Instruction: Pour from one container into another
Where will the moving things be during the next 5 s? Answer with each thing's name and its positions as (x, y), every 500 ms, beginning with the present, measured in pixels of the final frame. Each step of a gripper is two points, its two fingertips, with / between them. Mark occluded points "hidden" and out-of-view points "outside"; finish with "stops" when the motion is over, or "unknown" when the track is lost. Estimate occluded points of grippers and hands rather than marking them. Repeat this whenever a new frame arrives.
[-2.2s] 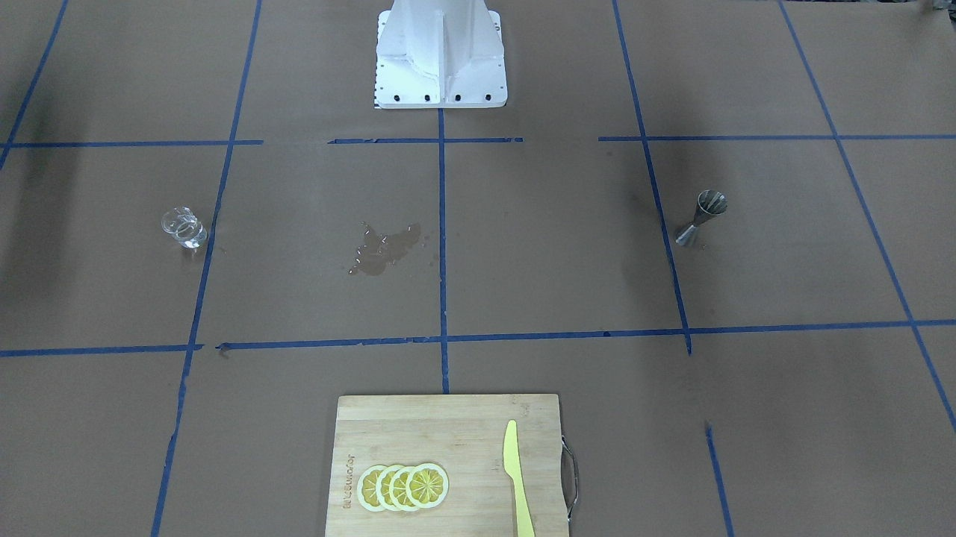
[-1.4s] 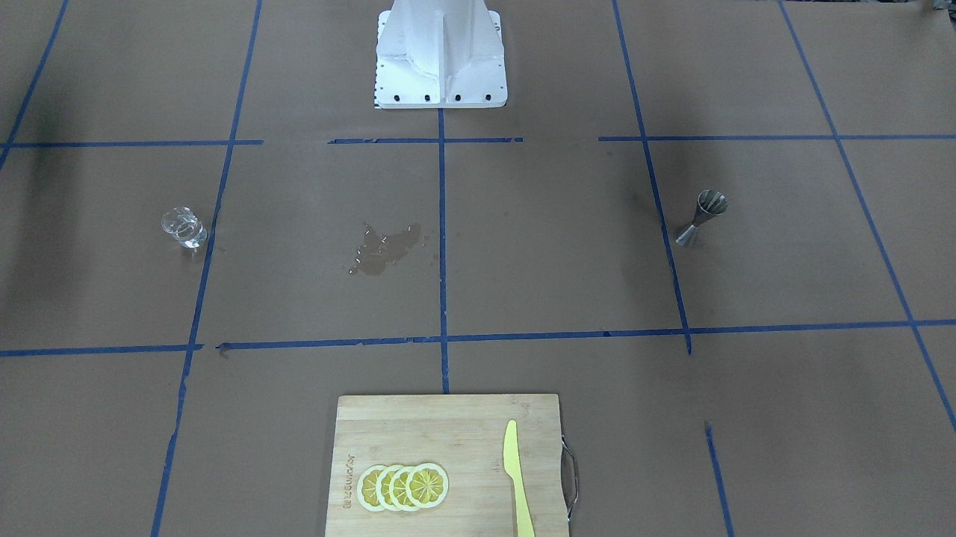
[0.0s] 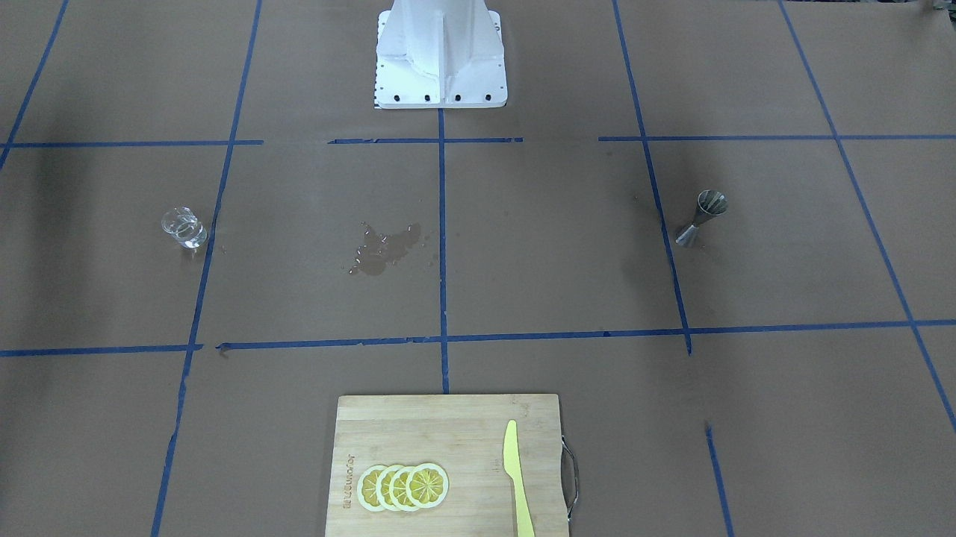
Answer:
robot's left gripper: outside outside/(943, 190) (912, 195)/(841, 170) (830, 194)/(765, 182) (808, 183)/(745, 182) (774, 196)/(718, 197) (749, 207)/(697, 207) (730, 217)/(679, 217) (732, 223)/(683, 222) (730, 227)/(682, 226) (725, 231)/(682, 231)

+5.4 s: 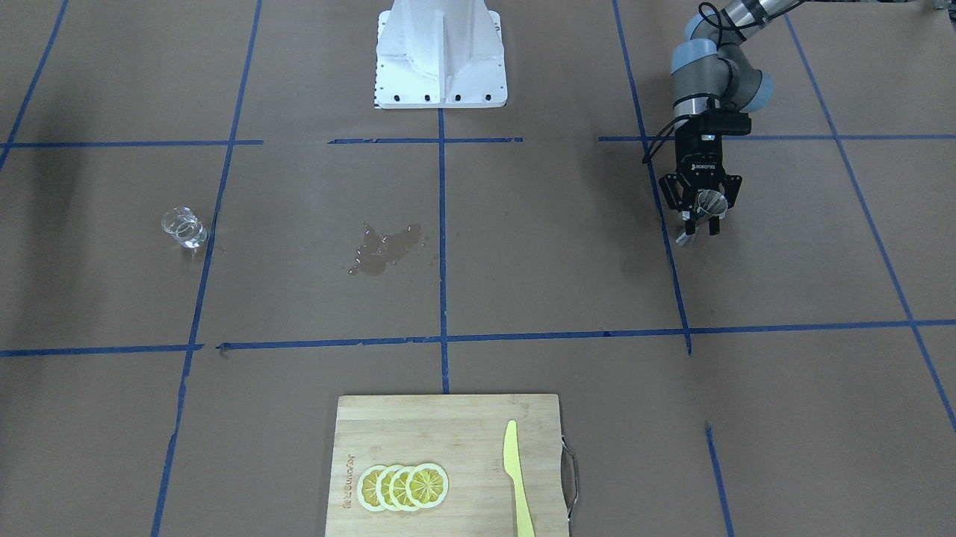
steel double jigger: (702, 216) (704, 216) (690, 209) (647, 188) (604, 167) (551, 156) (475, 167) (436, 168) (420, 163) stops
robot's left gripper: (714, 235)/(692, 235) (712, 236)/(693, 235) (707, 233)/(695, 233) (698, 212)/(684, 210) (611, 191)/(599, 186) (547, 179)/(537, 171) (469, 189)/(465, 179) (418, 197)/(416, 186) (410, 186)/(408, 174) stops
robot's right gripper: outside outside outside outside outside outside outside outside outside (42, 208)/outside (163, 204)/(112, 202)

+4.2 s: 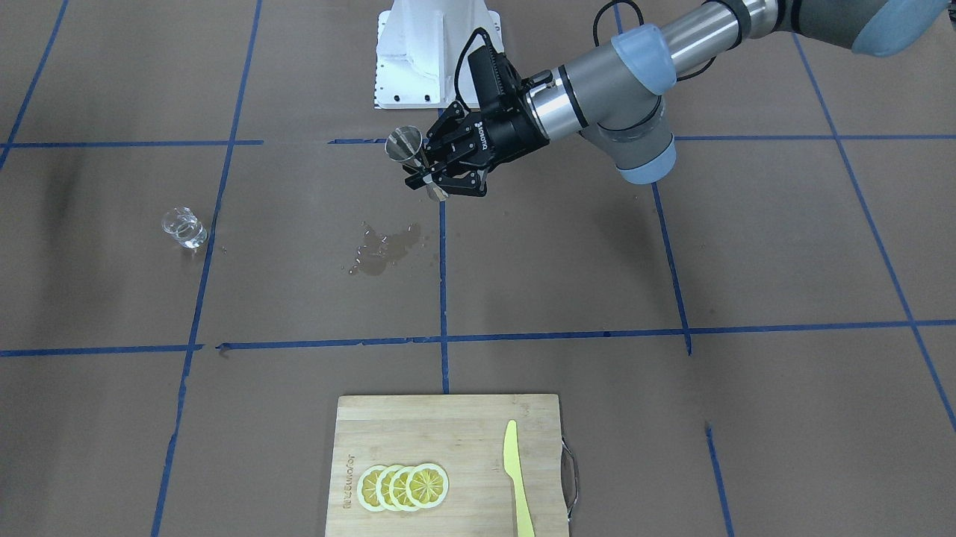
robot's right gripper: outside (86, 200)/(32, 203) (177, 206)/(126, 203) (182, 220)/(127, 215) (190, 221)/(135, 216) (202, 236)/(149, 231) (201, 245)/(149, 239) (202, 245)/(153, 239) (200, 245)/(159, 241) (195, 247)/(167, 244) (212, 245)/(183, 242)

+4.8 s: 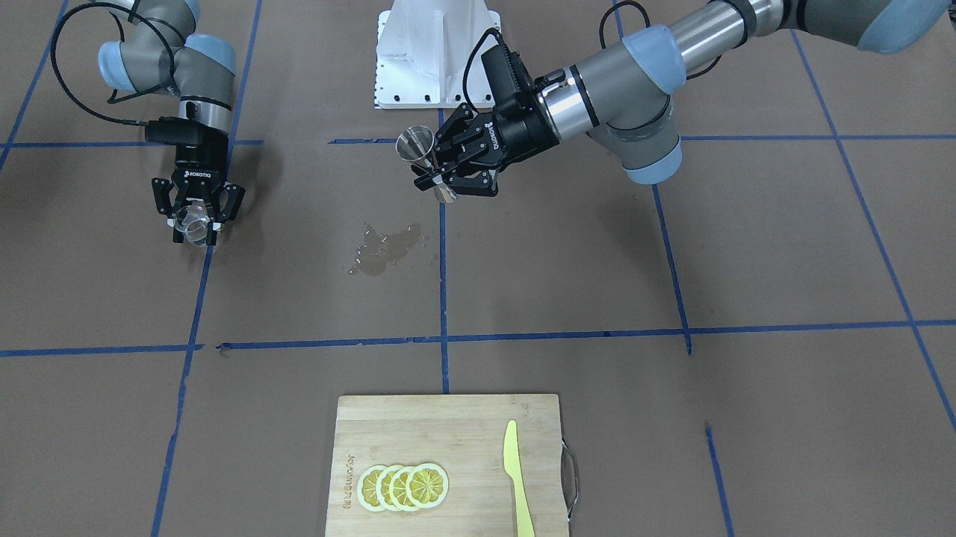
small clear glass cup: (194, 224) (186, 220) (186, 219) (211, 213) (274, 177) (322, 151) (335, 148) (347, 145) (358, 140) (368, 135) (375, 131)
robot's right gripper: (209, 246)/(180, 243) (211, 240)/(180, 238) (196, 246)/(159, 242) (242, 231)/(203, 231) (299, 194)/(258, 198) (350, 173)/(308, 176) (361, 170)/(319, 171) (364, 177)/(325, 177) (376, 171)/(338, 170) (383, 164)/(347, 163) (385, 163)/(351, 162)

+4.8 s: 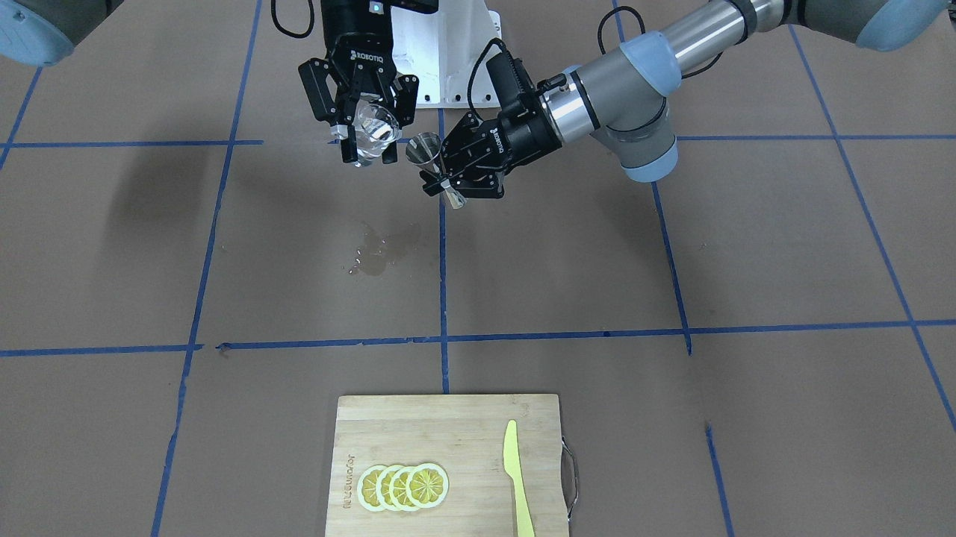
robot's right gripper: (386, 163)/(350, 162) (386, 165)/(353, 163) (392, 163)/(360, 160) (396, 159)/(365, 154) (398, 154)/(369, 147) stops

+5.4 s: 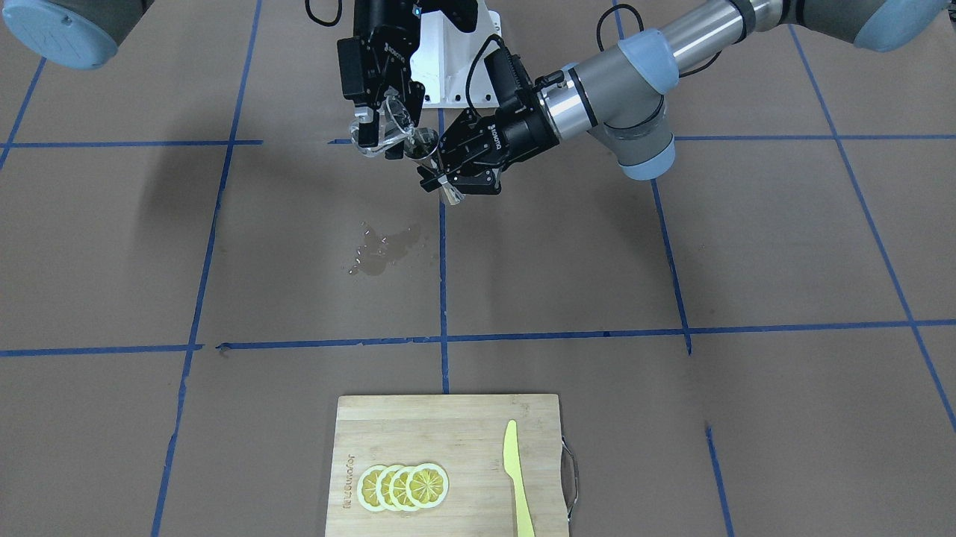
small clear glass cup: (384, 127) (384, 127) (384, 127) (386, 125) (397, 120) (407, 114) (385, 119) (327, 138) (268, 157) (255, 186) (245, 215)
robot's right gripper: (390, 158)/(367, 147) (389, 159)/(368, 147) (387, 158)/(369, 144) (387, 157)/(371, 143) (386, 157)/(371, 143) (405, 148)/(381, 136) (414, 122)/(373, 120) (353, 129)/(305, 127) (288, 186)/(243, 185) (256, 244)/(217, 244) (249, 253)/(215, 253)

